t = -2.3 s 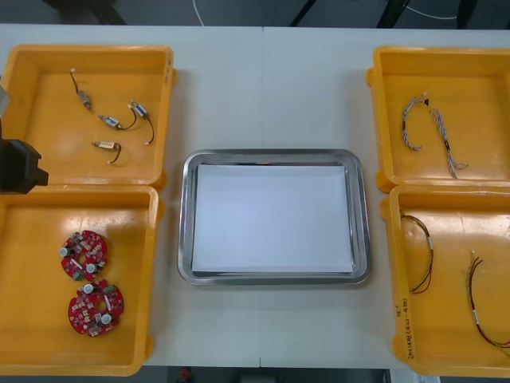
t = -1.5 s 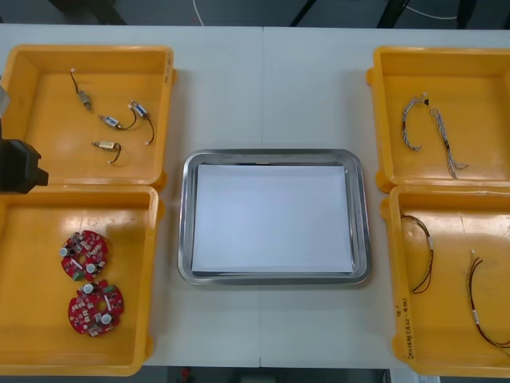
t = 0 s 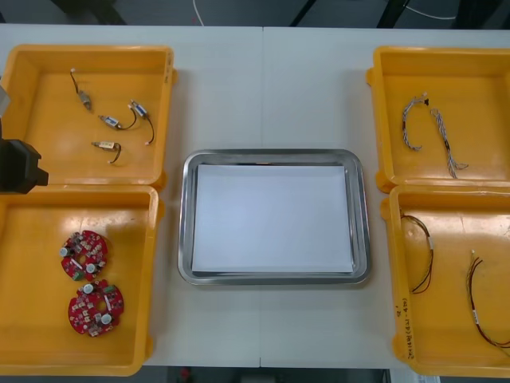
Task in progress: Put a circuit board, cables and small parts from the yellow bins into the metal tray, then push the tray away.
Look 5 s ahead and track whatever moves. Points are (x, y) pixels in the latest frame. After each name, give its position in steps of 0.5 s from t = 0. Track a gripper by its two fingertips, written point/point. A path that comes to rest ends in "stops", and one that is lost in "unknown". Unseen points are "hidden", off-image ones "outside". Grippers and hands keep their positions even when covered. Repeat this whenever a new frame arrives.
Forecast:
robot's left gripper: (43, 181)/(10, 182) (43, 181)/(10, 182) (45, 184)/(12, 185) (48, 203)/(16, 205) (48, 225)/(19, 224) (47, 235)/(18, 236) (61, 240)/(34, 241) (68, 243)/(42, 244) (73, 250)/(48, 251) (74, 252)/(49, 253) (76, 252)/(58, 252)
robot's right gripper: outside outside outside outside outside outside (508, 290)/outside (491, 303)/outside (470, 311)/(499, 315) (460, 316)/(487, 318) (457, 317)/(483, 319)

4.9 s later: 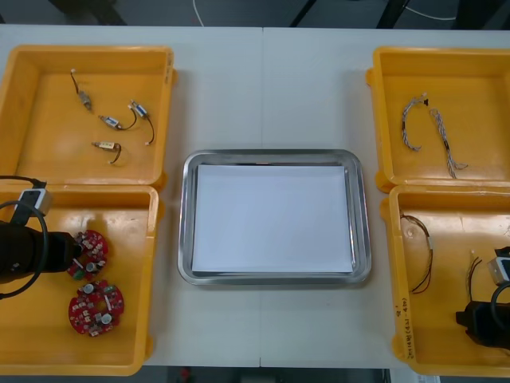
red round circuit board: (84, 255) (82, 252) (72, 256) (58, 252) (62, 239) (81, 229) (126, 224) (173, 223) (209, 231) (226, 240) (230, 242)
red, black and yellow cable: (484, 311) (484, 311) (487, 311) (492, 312) hidden hidden (507, 186) (506, 175) (503, 180) (502, 185) (502, 187)
robot's left gripper: (78, 252)/(54, 252) (70, 252)/(63, 252) (57, 251)/(50, 251) (42, 250)/(34, 250) (44, 238)/(36, 237) (63, 220)/(55, 218) (108, 213)/(100, 211) (158, 217)/(151, 215) (196, 229)/(189, 228) (213, 237)/(206, 236) (224, 240)/(205, 236)
robot's right gripper: (457, 317)/(484, 318) (460, 318)/(487, 319) (474, 321)/(475, 321) (480, 318)/(481, 318) outside outside outside outside outside outside outside

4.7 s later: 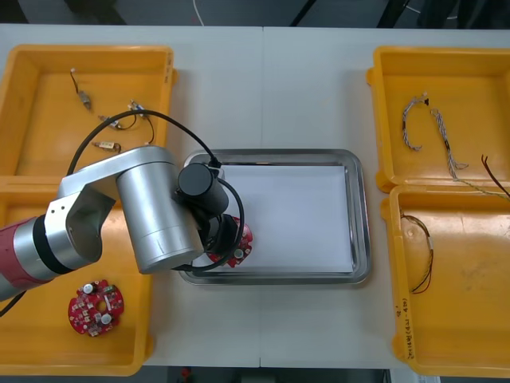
red, black and yellow cable: (502, 186) (502, 188) (502, 188) (502, 188) (498, 189) (433, 195) (373, 201) (340, 210) (326, 220) (313, 231) (310, 239)
robot's left gripper: (217, 238)/(210, 237) (227, 240)/(202, 236) (215, 229)/(188, 226) (180, 200)/(150, 201) (146, 154)/(117, 158) (91, 133)/(62, 140) (64, 129)/(33, 133) (74, 97)/(47, 105) (78, 89)/(54, 97) (94, 96)/(72, 105) (97, 97)/(75, 105)
robot's right gripper: outside outside outside outside outside (441, 206)/(441, 205) (388, 204)/(388, 204) (337, 214)/(338, 213) (329, 231)/(329, 230) (317, 232)/(317, 231) (312, 246)/(312, 245)

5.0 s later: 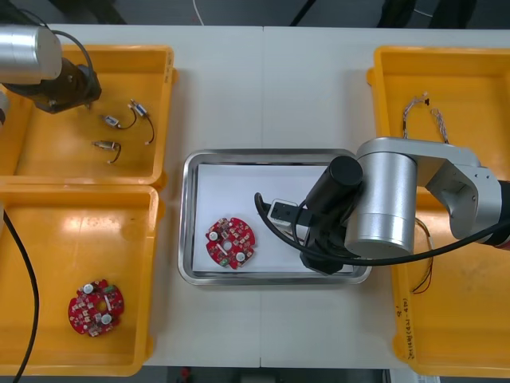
small metal solenoid with wire: (82, 93) hidden hidden hidden (83, 89) (93, 91) (128, 106) (170, 129) (201, 161) (208, 177) (207, 180)
robot's left gripper: (97, 97)/(75, 105) (96, 99)/(74, 106) (90, 101)/(84, 103) (93, 107)/(87, 109) (88, 99)/(81, 100) (95, 100)/(87, 101) (127, 110)/(119, 112) (177, 135)/(169, 136) (213, 170)/(205, 170) (219, 183)/(212, 183) (222, 183)/(208, 183)
robot's right gripper: (312, 246)/(312, 245) (310, 261)/(317, 238) (304, 256)/(312, 232) (321, 228)/(333, 203) (367, 179)/(383, 154) (408, 144)/(429, 124) (463, 122)/(491, 110) (490, 128)/outside (481, 105)/(508, 104) (460, 125)/(486, 124) (445, 137)/(469, 137)

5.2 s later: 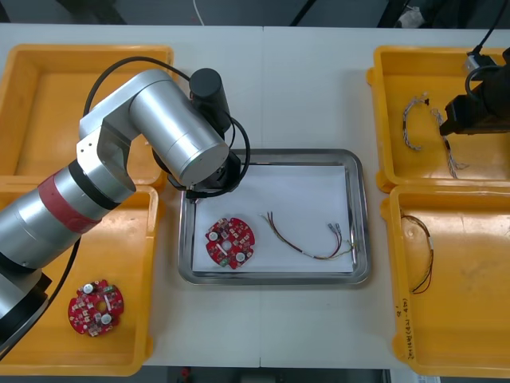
grey twisted cable: (446, 145) (446, 145) (446, 145) (449, 144) (463, 136) (477, 128) (483, 116) (469, 105) (414, 118) (358, 139) (333, 158)
robot's left gripper: (227, 183)/(202, 183) (220, 182)/(194, 181) (187, 148)/(160, 153) (142, 119)/(115, 129) (114, 120)/(89, 134) (99, 112)/(82, 133) (104, 124)/(89, 144) (108, 132)/(94, 151) (115, 142)/(100, 160) (110, 148)/(106, 154) (109, 146)/(105, 152)
robot's right gripper: (441, 134)/(465, 133) (442, 143)/(465, 143) (433, 153)/(455, 154) (433, 155)/(454, 155) (443, 155)/(444, 155) (454, 141)/(455, 141) (498, 123)/(498, 123) (468, 107)/(468, 107) (420, 130)/(421, 129) (351, 140)/(351, 140) (314, 165)/(314, 164)

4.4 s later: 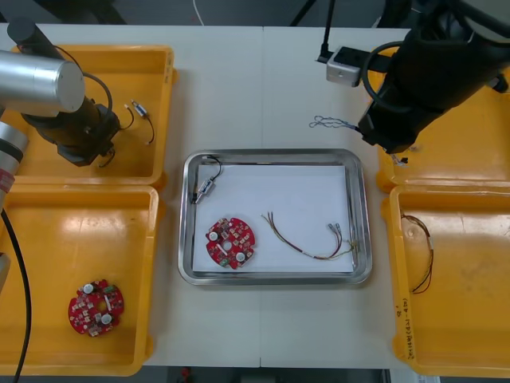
grey twisted cable: (363, 135) (338, 154) (313, 173) (303, 184) (302, 189) (301, 194) stops
small metal solenoid with wire: (105, 149) (101, 147) (97, 144) (100, 141) (108, 137) (116, 134) (124, 138) (133, 145) (167, 159) (202, 174) (215, 184)
robot's left gripper: (110, 148)/(105, 154) (110, 147)/(106, 152) (104, 141)/(98, 146) (113, 132)/(105, 136) (127, 131)/(119, 133) (134, 130)/(126, 132) (131, 131)/(123, 133) (141, 137)/(133, 138) (185, 157)/(178, 157) (223, 174)/(216, 173) (235, 186)/(227, 185)
robot's right gripper: (366, 140)/(366, 140) (317, 160)/(317, 159) (313, 176)/(313, 175) (308, 190)/(308, 189) (304, 196)/(304, 195) (305, 209)/(305, 186) (331, 195)/(330, 170) (395, 147)/(403, 120) (488, 160)/outside outside outside

